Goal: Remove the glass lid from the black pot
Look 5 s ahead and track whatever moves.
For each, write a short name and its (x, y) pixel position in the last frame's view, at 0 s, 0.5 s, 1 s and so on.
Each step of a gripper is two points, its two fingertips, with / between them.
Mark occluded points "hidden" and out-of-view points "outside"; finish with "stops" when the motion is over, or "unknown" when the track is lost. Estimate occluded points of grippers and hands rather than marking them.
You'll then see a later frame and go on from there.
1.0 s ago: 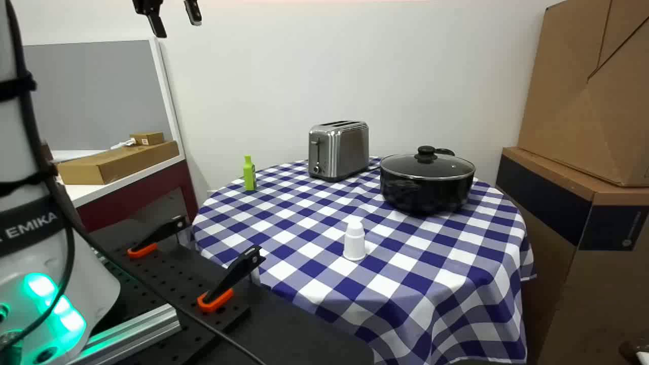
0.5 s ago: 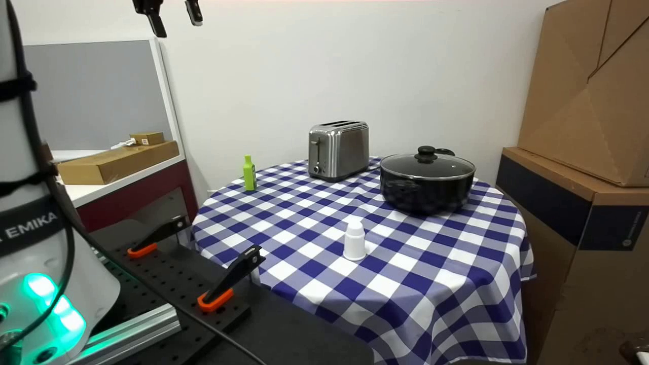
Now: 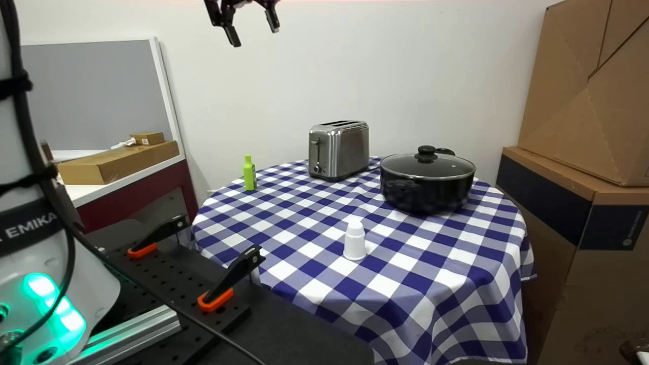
glass lid with black knob: (427, 164) (427, 164) (427, 164) (427, 164) (427, 164) (427, 164) (427, 164) (420, 161) (389, 147) (351, 140) (295, 166)
gripper: (276, 33)/(241, 47) (352, 66)/(316, 76) (392, 84)/(358, 92) (429, 99)/(394, 105) (441, 123)/(407, 127) (442, 143)/(409, 145) (435, 151)/(416, 152) (434, 151)/(417, 152) (413, 136)/(396, 138) (362, 125)/(346, 127) (297, 151)/(281, 153)

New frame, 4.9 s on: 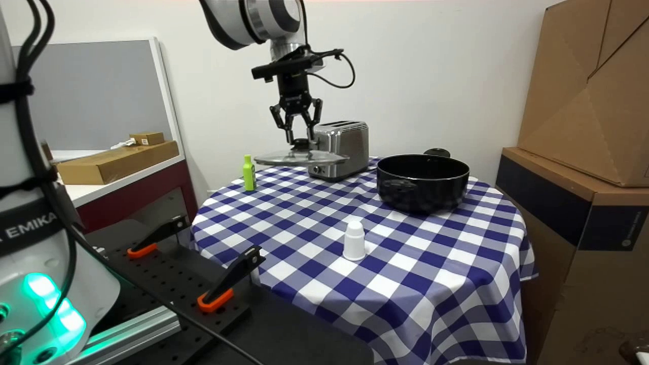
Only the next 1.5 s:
glass lid with black knob: (301, 156) (277, 192) (273, 208) (268, 216)
gripper: (311, 142)/(295, 145) (281, 176)/(265, 179) (281, 194)/(265, 195) (275, 200)/(259, 201)

